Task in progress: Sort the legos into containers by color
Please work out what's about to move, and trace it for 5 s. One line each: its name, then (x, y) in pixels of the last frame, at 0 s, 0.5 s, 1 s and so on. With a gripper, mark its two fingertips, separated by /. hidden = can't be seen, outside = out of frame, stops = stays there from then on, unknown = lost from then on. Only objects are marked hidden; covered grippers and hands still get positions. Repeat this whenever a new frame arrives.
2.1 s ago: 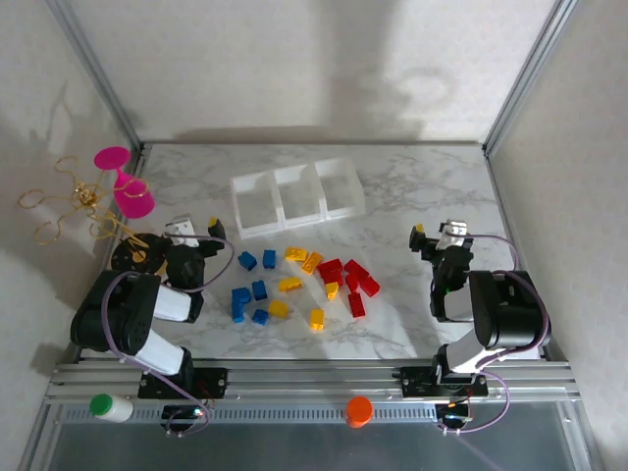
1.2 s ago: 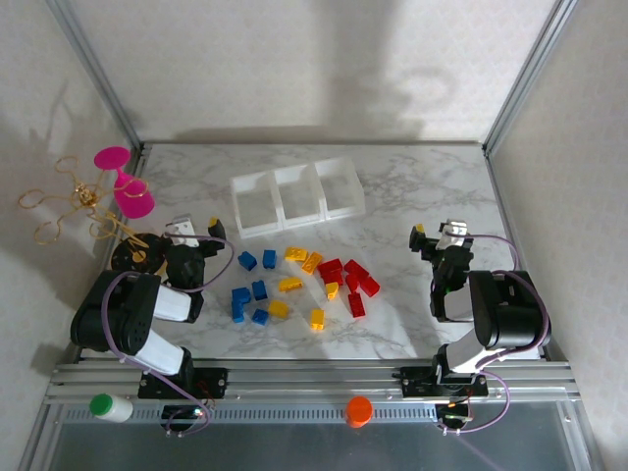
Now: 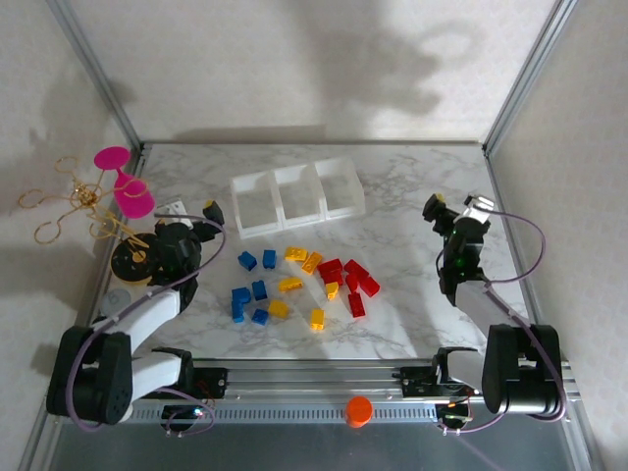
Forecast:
blue lego brick: (247, 260) (247, 260) (247, 260) hidden hidden hidden hidden hidden hidden hidden (255, 204)
robot's left gripper: (175, 214)/(208, 203) (185, 223)/(212, 205) (208, 253)/(237, 236) (226, 266)/(255, 256) (233, 264)/(255, 256) (238, 262)/(250, 258) (237, 257)/(247, 254) (244, 210)/(254, 206) (250, 200)/(262, 198) (245, 199)/(261, 196) (244, 225)/(262, 221)
robot's right gripper: (439, 197)/(470, 212) (408, 207)/(436, 219) (345, 238)/(373, 236) (311, 273)/(339, 258) (310, 265)/(340, 250) (310, 266)/(340, 250) (309, 264)/(339, 249) (307, 242)/(339, 230) (312, 243)/(343, 232) (311, 243)/(343, 231) (314, 260)/(343, 246)

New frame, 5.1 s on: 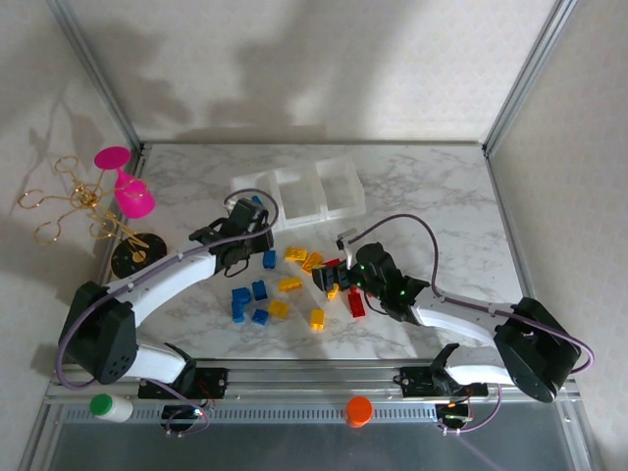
blue lego brick: (269, 259) hidden hidden hidden hidden hidden hidden (267, 210) stops
robot's left gripper: (245, 238)/(264, 234) (256, 262)/(277, 260) (265, 258)/(279, 257) (265, 257)/(275, 256) (255, 239)/(266, 237) (256, 198)/(266, 195) (259, 197)/(268, 194) (256, 194)/(269, 189) (246, 195)/(261, 189) (240, 250)/(256, 245) (248, 278)/(265, 273)
robot's right gripper: (315, 268)/(344, 253) (311, 278)/(338, 261) (311, 277)/(339, 260) (311, 276)/(339, 260) (305, 262)/(334, 247) (308, 246)/(338, 234) (308, 246)/(337, 234) (308, 247)/(337, 235) (309, 247)/(338, 234) (305, 276)/(331, 259) (303, 295)/(327, 275)

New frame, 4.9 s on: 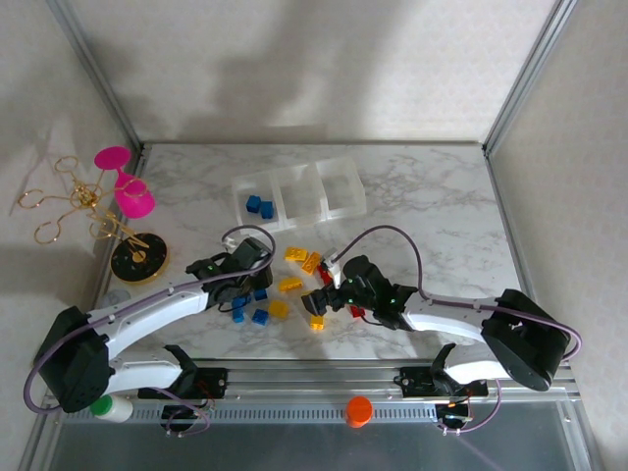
blue lego brick: (259, 289) hidden hidden hidden hidden hidden hidden hidden (261, 194) stops
robot's left gripper: (246, 275)/(263, 271) (250, 285)/(267, 282) (255, 284)/(270, 281) (257, 285)/(268, 284) (257, 258)/(267, 256) (250, 202)/(261, 200) (248, 189)/(257, 186) (252, 189)/(265, 186) (238, 185)/(253, 180) (229, 253)/(246, 247) (223, 291)/(243, 283)
robot's right gripper: (304, 295)/(328, 275) (303, 294)/(327, 273) (305, 293)/(329, 273) (306, 291)/(331, 271) (305, 280)/(332, 261) (309, 252)/(337, 239) (307, 248)/(335, 235) (306, 248)/(335, 234) (302, 256)/(329, 238) (298, 285)/(321, 262) (294, 299)/(316, 275)

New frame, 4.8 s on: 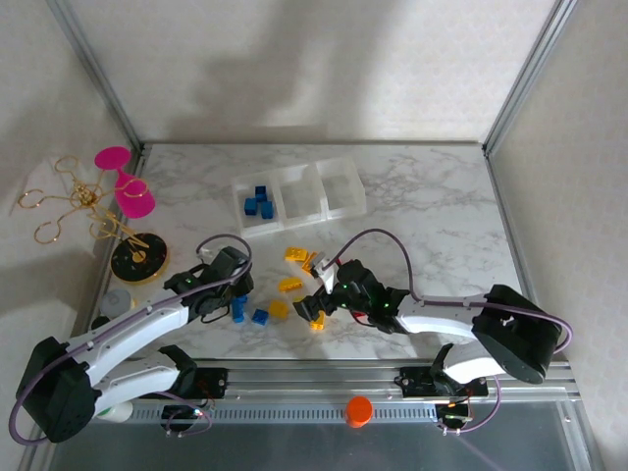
blue lego brick: (237, 295) hidden hidden hidden hidden hidden hidden hidden (259, 218) stops
robot's left gripper: (224, 284)/(243, 277) (225, 294)/(246, 287) (230, 294)/(245, 289) (231, 281)/(245, 277) (240, 232)/(255, 228) (247, 214)/(260, 211) (249, 214)/(263, 211) (247, 207)/(264, 203) (230, 234)/(249, 229) (225, 276)/(244, 270) (226, 303)/(245, 298)
robot's right gripper: (295, 299)/(317, 276) (295, 296)/(318, 272) (295, 295)/(319, 272) (298, 287)/(323, 265) (308, 259)/(337, 242) (315, 250)/(344, 236) (312, 250)/(341, 236) (313, 252)/(342, 238) (312, 262)/(339, 244) (297, 295)/(319, 271) (292, 303)/(313, 277)

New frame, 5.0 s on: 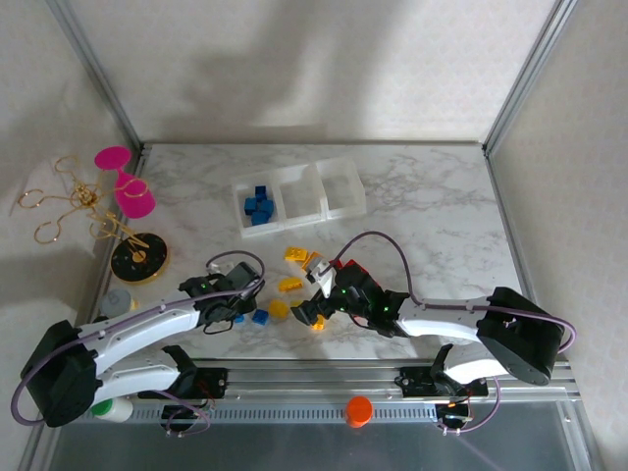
blue lego brick: (237, 311) hidden hidden hidden hidden hidden (250, 191) stops
robot's left gripper: (227, 303)/(245, 297) (230, 308)/(240, 305) (235, 287)/(243, 284) (243, 214)/(251, 212) (241, 189)/(249, 187) (243, 183)/(257, 181) (236, 201)/(253, 197) (244, 282)/(263, 280) (250, 318)/(270, 318) (253, 316)/(269, 317) (253, 306)/(264, 306)
robot's right gripper: (292, 303)/(313, 277) (294, 301)/(316, 275) (296, 293)/(320, 269) (305, 260)/(333, 242) (302, 247)/(330, 232) (302, 249)/(330, 234) (311, 248)/(340, 232) (313, 286)/(337, 269) (307, 297)/(330, 279) (309, 294)/(333, 277) (311, 286)/(338, 269)

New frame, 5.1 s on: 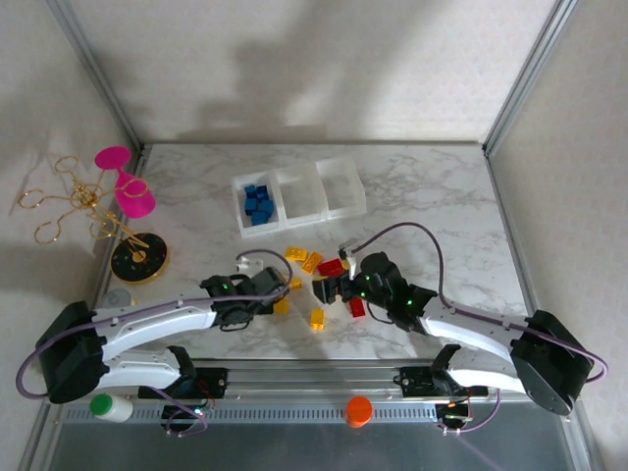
robot's left gripper: (251, 294)/(262, 293) (249, 218)/(260, 216) (247, 198)/(260, 196) (245, 202)/(260, 199) (250, 252)/(268, 249) (254, 302)/(275, 300) (265, 308)/(288, 308) (272, 306)/(287, 306) (270, 268)/(285, 267) (284, 199)/(299, 196) (294, 189)/(307, 187)
robot's right gripper: (315, 280)/(342, 265) (322, 250)/(350, 240) (322, 248)/(350, 237) (315, 257)/(341, 242) (310, 277)/(336, 259) (310, 302)/(334, 283) (314, 301)/(340, 285) (315, 300)/(341, 284) (314, 283)/(341, 269) (329, 249)/(357, 240) (330, 248)/(359, 238)

